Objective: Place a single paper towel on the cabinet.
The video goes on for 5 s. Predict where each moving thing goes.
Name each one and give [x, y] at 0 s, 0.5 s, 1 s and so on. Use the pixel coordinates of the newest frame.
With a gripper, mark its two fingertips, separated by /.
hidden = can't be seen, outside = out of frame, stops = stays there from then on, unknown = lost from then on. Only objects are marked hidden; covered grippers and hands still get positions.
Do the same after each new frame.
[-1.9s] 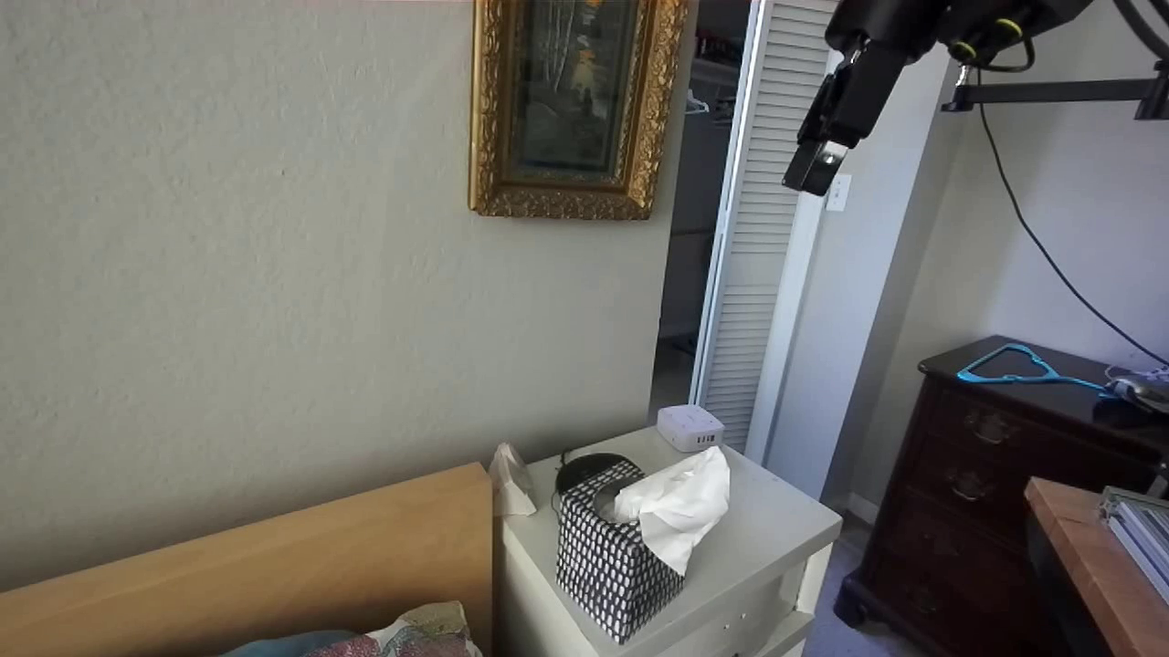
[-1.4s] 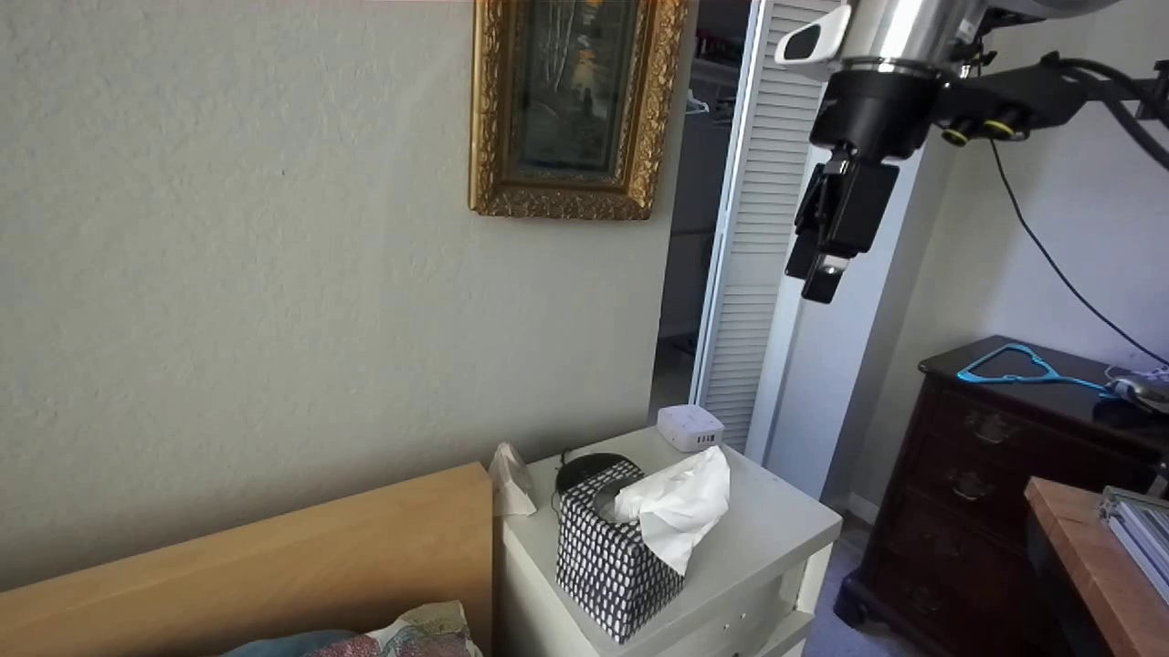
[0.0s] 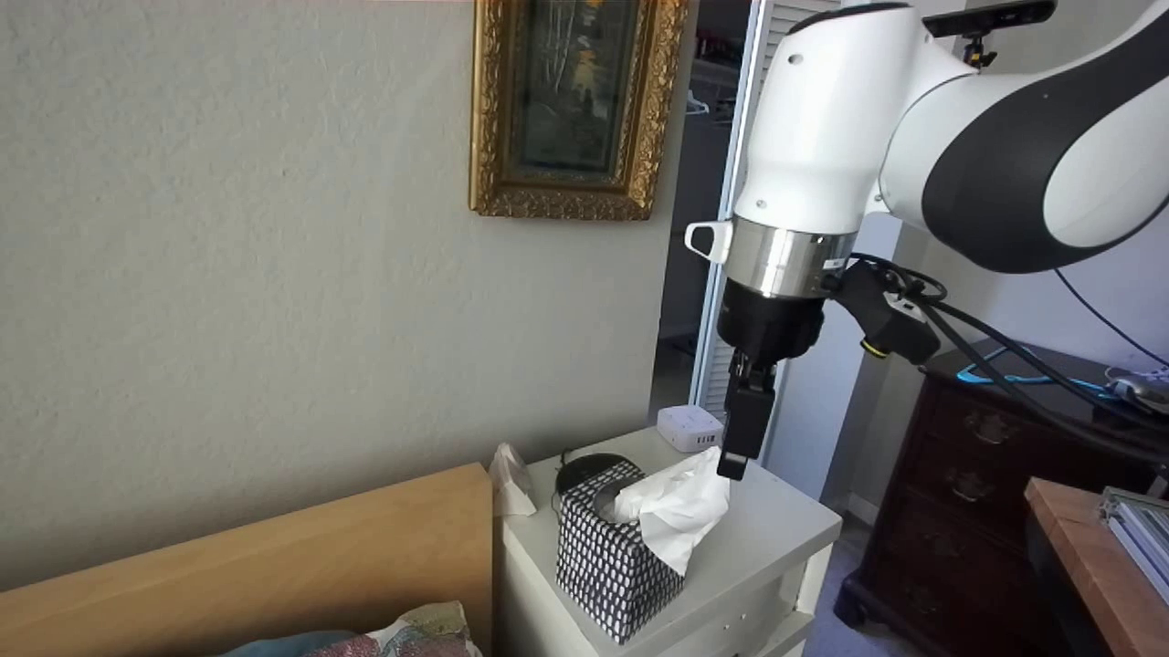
white paper tissue: [674, 505] [674, 507] [669, 503] [664, 480] [660, 441] [647, 371] [679, 333] [688, 327] [685, 351] [682, 376] [676, 410]
gripper: [733, 416]/[727, 471] [714, 452]/[709, 502] [690, 462]/[686, 478] [685, 458]/[685, 459] [666, 384]/[666, 384] [652, 288]/[652, 288] [697, 265]/[696, 265] [714, 272]/[714, 272] [714, 287]/[713, 287] [699, 328]/[698, 328] [686, 363]/[685, 363]

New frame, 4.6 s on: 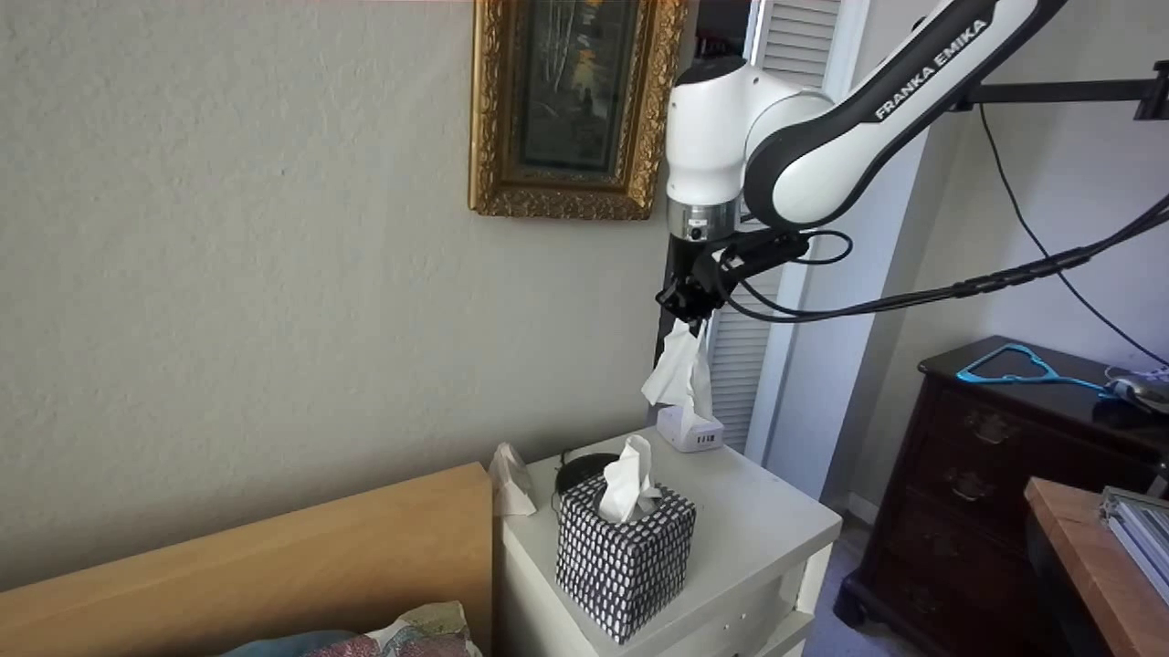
white paper tissue: [681, 381] [674, 419] [653, 445] [623, 436] [611, 424] [614, 439] [619, 456] [623, 474] [617, 478] stops
gripper: [697, 333]/[696, 333] [682, 373]/[681, 373] [655, 406]/[655, 406] [628, 385]/[627, 386] [621, 375]/[620, 375] [626, 376]/[625, 376] [624, 420]/[623, 420] [615, 452]/[614, 452] [599, 469]/[598, 469] [576, 477]/[575, 477] [579, 476]/[578, 476]

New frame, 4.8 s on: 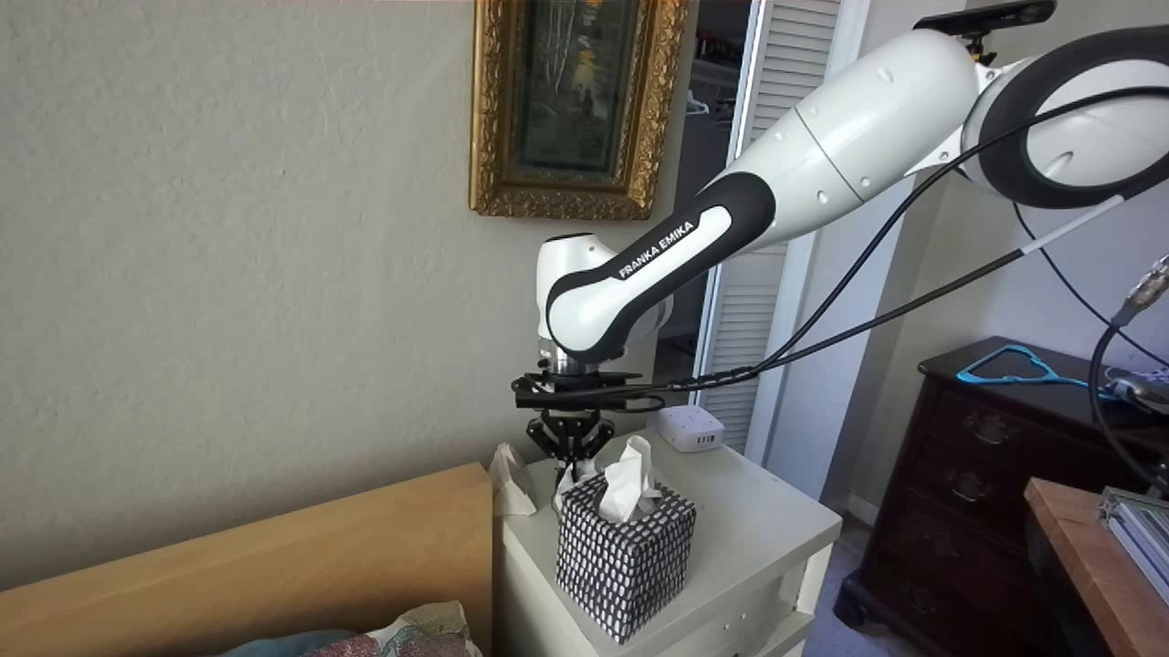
white paper tissue: [606, 485] [629, 479] [635, 478] [636, 479] [625, 478] [632, 472] [645, 467] [672, 468] [696, 477] [705, 480] [705, 480]
gripper: [574, 480]/[573, 480] [591, 468]/[590, 468] [603, 460]/[603, 460] [592, 473]/[591, 473] [576, 482]/[575, 482] [590, 460]/[589, 460] [620, 438]/[619, 438] [647, 439]/[647, 439] [671, 455]/[664, 454] [678, 448]/[646, 446] [706, 410]/[655, 420]

